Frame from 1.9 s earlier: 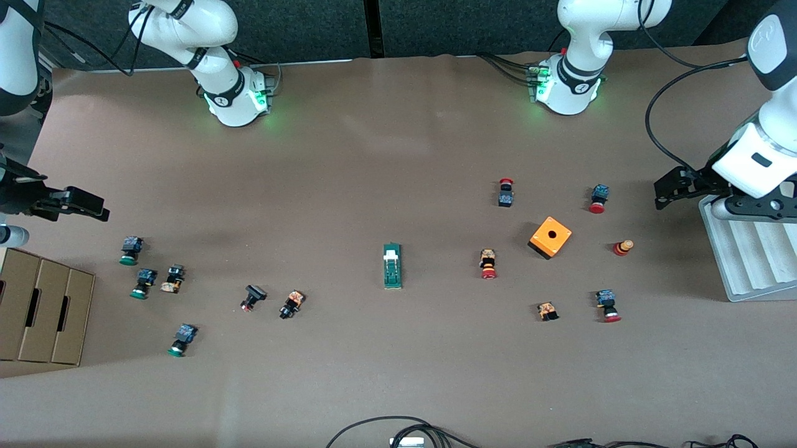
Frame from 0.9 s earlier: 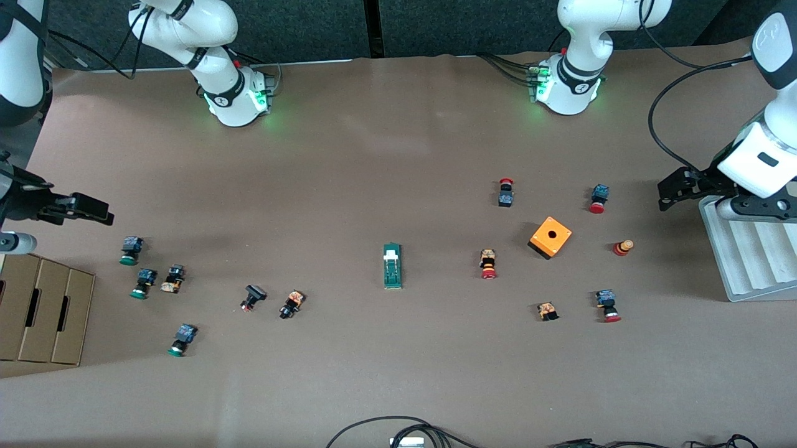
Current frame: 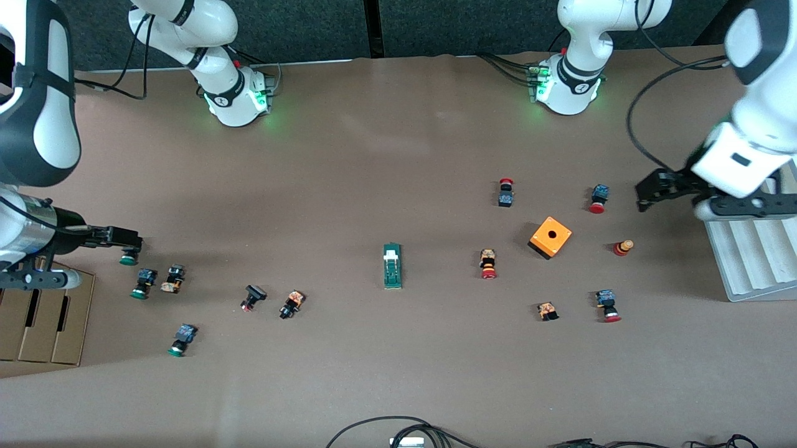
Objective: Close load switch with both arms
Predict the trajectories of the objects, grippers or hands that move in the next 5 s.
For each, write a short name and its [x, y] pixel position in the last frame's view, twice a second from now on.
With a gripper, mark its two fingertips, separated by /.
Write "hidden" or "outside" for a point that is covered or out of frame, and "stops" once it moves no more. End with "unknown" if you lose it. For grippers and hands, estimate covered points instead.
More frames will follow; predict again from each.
robot's left gripper: [640, 209]/[691, 207] [565, 199]/[613, 192] [484, 201]/[529, 191] [425, 214]/[466, 204] [391, 223]/[427, 213] [381, 240]/[416, 234] [374, 245]/[408, 243] [377, 247]/[408, 245] [381, 252]/[404, 251] stops
robot's right gripper: [97, 243]/[139, 244] [120, 255]/[159, 255] [116, 260]/[157, 255] [110, 275]/[146, 251] [118, 282]/[153, 256] [121, 287]/[150, 255] [120, 293]/[148, 258] [119, 305]/[141, 266] [123, 305]/[144, 266] [165, 305]/[180, 266] [206, 306]/[216, 267]

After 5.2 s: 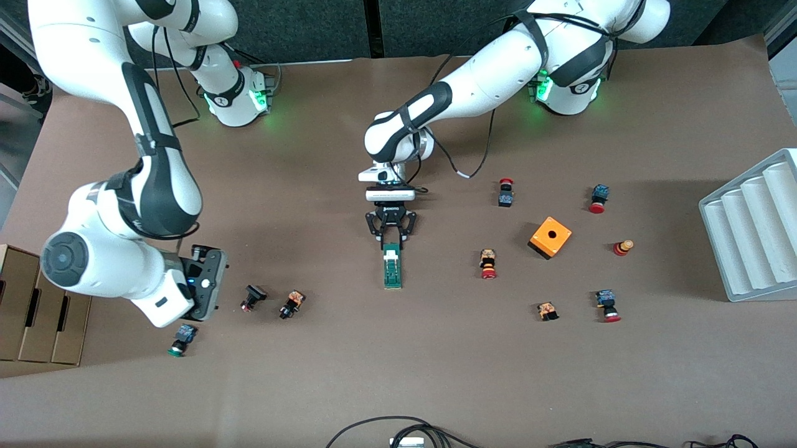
robot's right gripper: [214, 306]/[224, 268] [267, 299]/[275, 262] [302, 295]/[310, 258] [346, 289]/[350, 254] [369, 281]/[373, 247] [381, 279]/[384, 246] [386, 279]/[390, 247] stops

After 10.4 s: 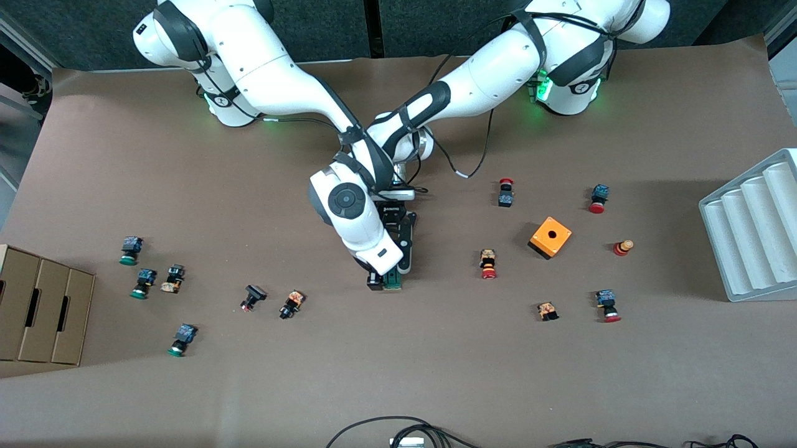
robot's right gripper: [382, 285]/[383, 260] [382, 285]/[384, 261] [386, 285]/[388, 262] [386, 286]/[388, 263] [387, 287]/[388, 264] [389, 291]/[390, 268] [388, 296]/[390, 273] [388, 303]/[390, 280] stops

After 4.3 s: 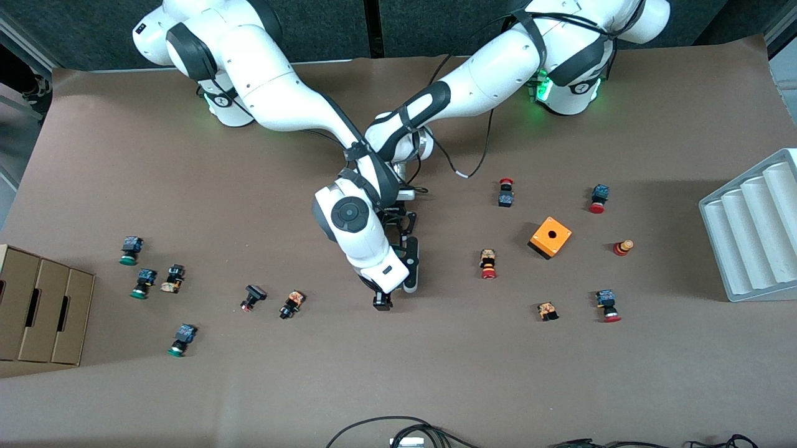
robot's left gripper: [384, 252]/[400, 251] [384, 252]/[400, 251] [384, 252]/[400, 252] [384, 253]/[401, 252] [384, 253]/[401, 253] [384, 253]/[401, 253] [384, 255]/[401, 254] [377, 254]/[409, 253] [374, 250]/[405, 246] [373, 241]/[404, 240] [386, 240]/[417, 244]
robot's right gripper: [389, 305]/[391, 283] [389, 306]/[391, 283] [390, 309]/[392, 286] [390, 310]/[392, 287] [394, 312]/[399, 282] [386, 296]/[403, 260] [362, 271]/[395, 238] [250, 260]/[292, 232] [155, 269]/[200, 252] [67, 264]/[112, 257] [34, 259]/[84, 256]

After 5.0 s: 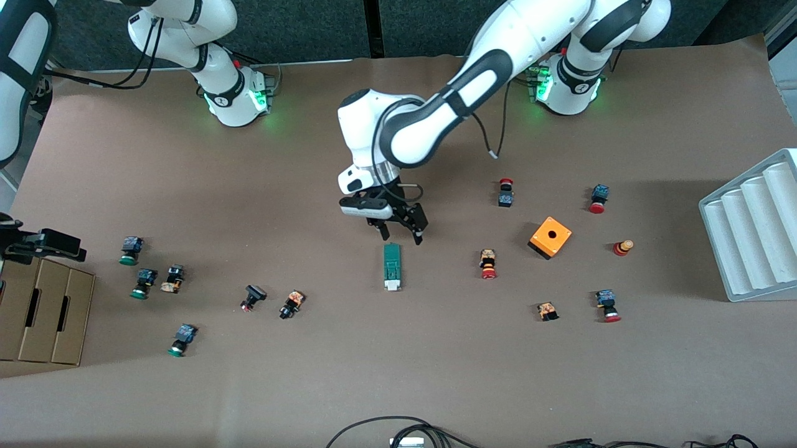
robot's left gripper: [388, 240]/[418, 244] [398, 242]/[431, 252] [413, 244]/[449, 258] [454, 244]/[496, 259] [542, 243]/[591, 257] [605, 235]/[659, 245] [638, 221]/[691, 225] [640, 196]/[691, 197] stops
robot's right gripper: [34, 259]/[83, 257] [57, 255]/[103, 257] [57, 255]/[103, 257] [60, 256]/[106, 257] [61, 253]/[107, 255] [61, 253]/[107, 255] [62, 251]/[107, 253] [64, 251]/[110, 253] [81, 221]/[126, 222] [79, 222]/[123, 224] [74, 222]/[118, 225]

